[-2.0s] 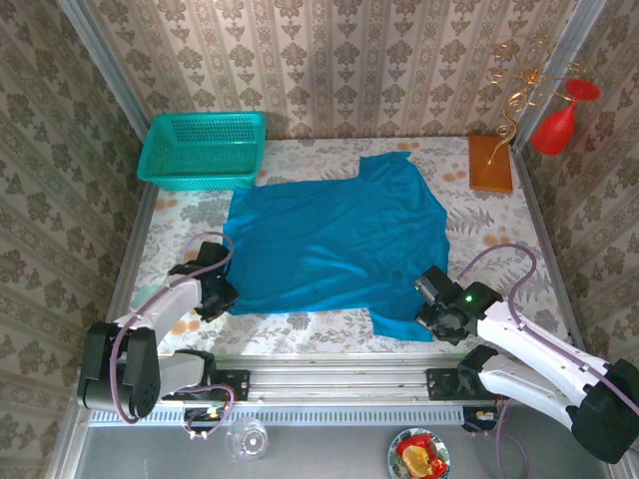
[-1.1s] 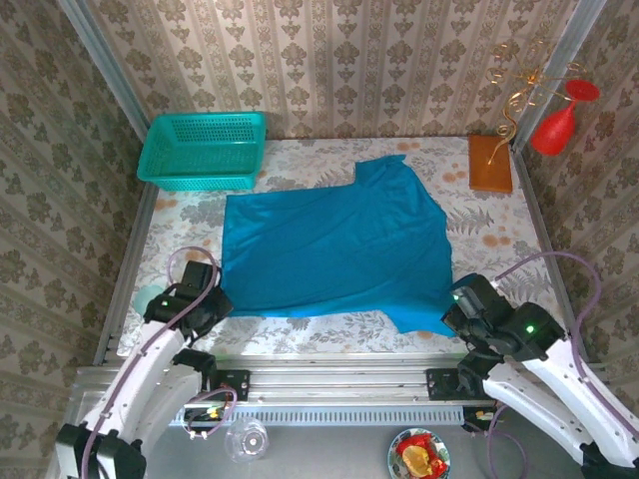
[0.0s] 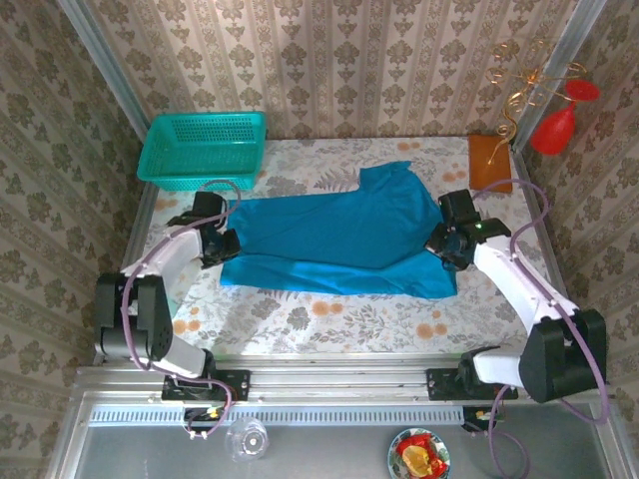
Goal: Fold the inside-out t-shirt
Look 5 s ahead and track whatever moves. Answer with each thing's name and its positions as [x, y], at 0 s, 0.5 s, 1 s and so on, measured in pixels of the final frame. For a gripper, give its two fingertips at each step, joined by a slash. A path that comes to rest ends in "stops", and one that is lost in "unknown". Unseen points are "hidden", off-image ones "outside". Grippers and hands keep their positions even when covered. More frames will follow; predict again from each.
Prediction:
robot's left gripper: [230, 255]/[230, 255] [227, 260]/[227, 259] [212, 256]/[224, 252] [222, 276]/[234, 271] [229, 269]/[231, 268] [220, 283]/[220, 283] [199, 292]/[207, 286] [225, 284]/[230, 281] stops
robot's right gripper: [440, 250]/[440, 250] [433, 239]/[433, 239] [425, 225]/[437, 232] [411, 257]/[427, 264] [410, 266]/[426, 274] [418, 270]/[433, 280] [420, 267]/[435, 277] [407, 262]/[422, 273] [393, 266]/[407, 278] [393, 271]/[395, 273] [370, 238]/[377, 242]

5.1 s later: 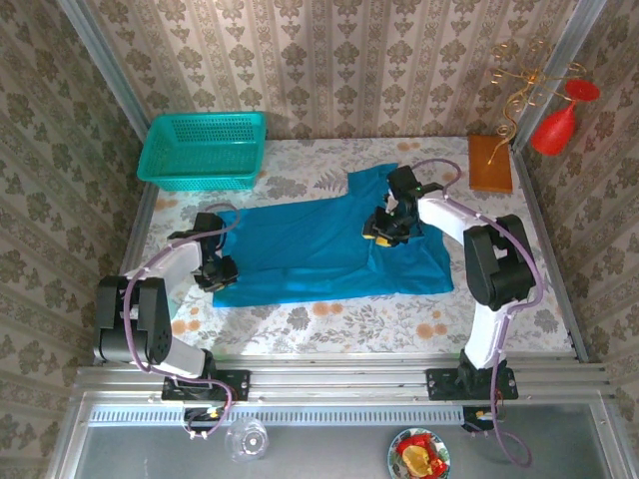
blue t-shirt: [335, 244] [335, 244] [335, 244] [335, 244] [334, 244] [331, 244] [333, 246] [340, 254] stops
robot's left gripper: [223, 285]/[230, 282] [226, 286]/[232, 284] [225, 287]/[232, 284] [224, 277]/[230, 275] [220, 291]/[225, 287] [221, 289]/[226, 285] [228, 295]/[233, 292] [228, 297]/[233, 293] [226, 269]/[230, 266] [222, 269]/[227, 266] [221, 231]/[227, 229]
robot's right gripper: [367, 237]/[377, 241] [378, 240]/[399, 247] [382, 221]/[406, 234] [363, 225]/[386, 237] [345, 238]/[365, 252] [363, 221]/[384, 235] [409, 248]/[429, 267] [426, 250]/[445, 271] [411, 226]/[427, 245] [430, 226]/[444, 247] [417, 213]/[433, 226]

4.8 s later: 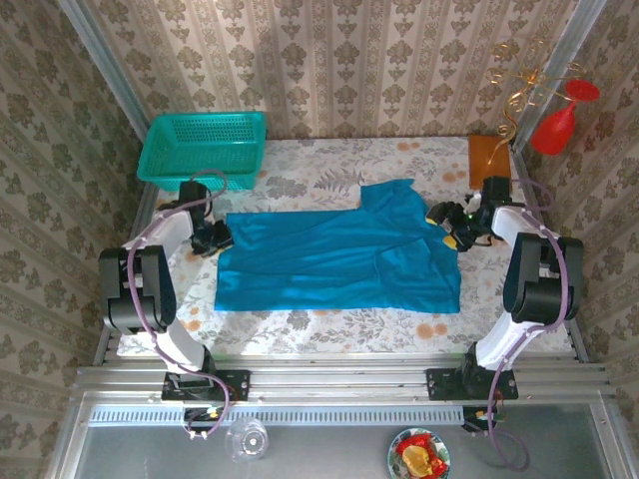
robot's left gripper: [223, 248]/[229, 246] [221, 226]/[228, 224] [228, 217]/[234, 216] [229, 216]/[232, 216] [229, 216]/[232, 216] [229, 215]/[229, 215] [232, 206]/[232, 206] [233, 207]/[233, 207] [232, 202]/[232, 202] [223, 209]/[224, 209] [220, 231]/[220, 231]
robot's right gripper: [427, 221]/[443, 239] [411, 219]/[428, 231] [412, 220]/[429, 232] [413, 222]/[430, 234] [415, 217]/[432, 229] [413, 197]/[429, 204] [407, 181]/[420, 184] [409, 179]/[411, 180] [417, 152]/[417, 152] [427, 179]/[427, 179] [439, 233]/[439, 233]

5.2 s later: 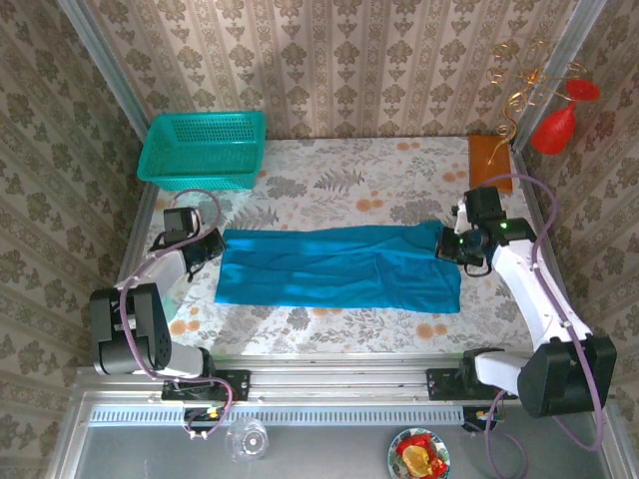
robot's left gripper: [220, 243]/[220, 243] [216, 254]/[216, 254] [211, 270]/[217, 264] [220, 252]/[225, 248] [238, 267]/[242, 264] [236, 268]/[240, 265] [241, 262]/[245, 259] [249, 262]/[253, 259] [249, 262]/[254, 259] [253, 263]/[258, 261] [304, 259]/[311, 258]
robot's right gripper: [441, 252]/[441, 252] [447, 264]/[448, 264] [451, 284]/[459, 290] [421, 270]/[432, 276] [398, 269]/[413, 272] [397, 268]/[399, 268] [379, 281]/[389, 280] [387, 267]/[405, 267] [384, 275]/[389, 274] [372, 294]/[388, 291] [396, 272]/[414, 274]

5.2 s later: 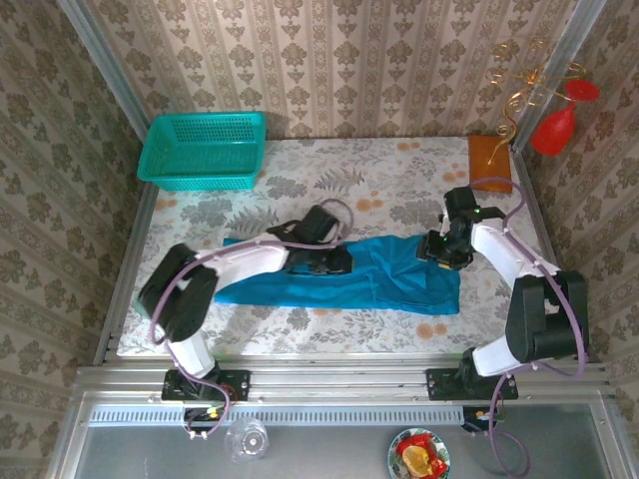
blue t-shirt: [341, 273] [345, 272] [347, 270] [347, 269] [348, 270] [348, 269] [348, 262] [348, 255] [346, 246] [345, 246] [347, 252]
robot's left gripper: [347, 269]/[350, 268] [382, 290]/[382, 290] [378, 294]/[378, 294] [373, 281]/[374, 281] [332, 255]/[333, 255] [316, 258]/[316, 258] [281, 245]/[282, 245] [252, 267]/[252, 267] [261, 273]/[261, 273] [256, 282]/[259, 280] [230, 269]/[236, 265]
robot's right gripper: [421, 258]/[438, 263] [426, 242]/[428, 242] [435, 222]/[446, 227] [437, 244]/[450, 250] [436, 265]/[437, 265] [447, 271]/[447, 271] [424, 265]/[439, 270] [395, 273]/[413, 279] [379, 218]/[395, 224] [386, 221]/[402, 227] [395, 228]/[411, 235]

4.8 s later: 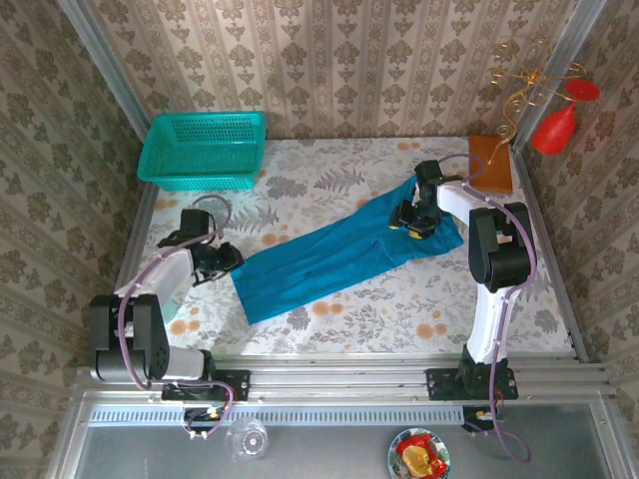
blue t-shirt: [347, 252] [347, 252] [348, 252] [348, 252] [348, 252] [348, 252] [348, 251] [347, 251] [344, 256] [340, 264] [339, 264]
robot's left gripper: [235, 267]/[241, 263] [230, 271]/[236, 267] [232, 272]/[236, 269] [225, 258]/[225, 258] [224, 261]/[227, 259] [256, 257]/[257, 256] [271, 283]/[271, 283] [267, 284]/[267, 284] [254, 281]/[254, 281] [241, 275]/[242, 275] [241, 275]/[242, 274]
robot's right gripper: [395, 228]/[410, 234] [395, 228]/[411, 235] [395, 228]/[411, 235] [398, 230]/[413, 237] [399, 230]/[414, 237] [347, 217]/[361, 223] [328, 220]/[340, 228] [341, 211]/[353, 220] [367, 237]/[378, 247] [384, 245]/[398, 254] [425, 249]/[445, 252]

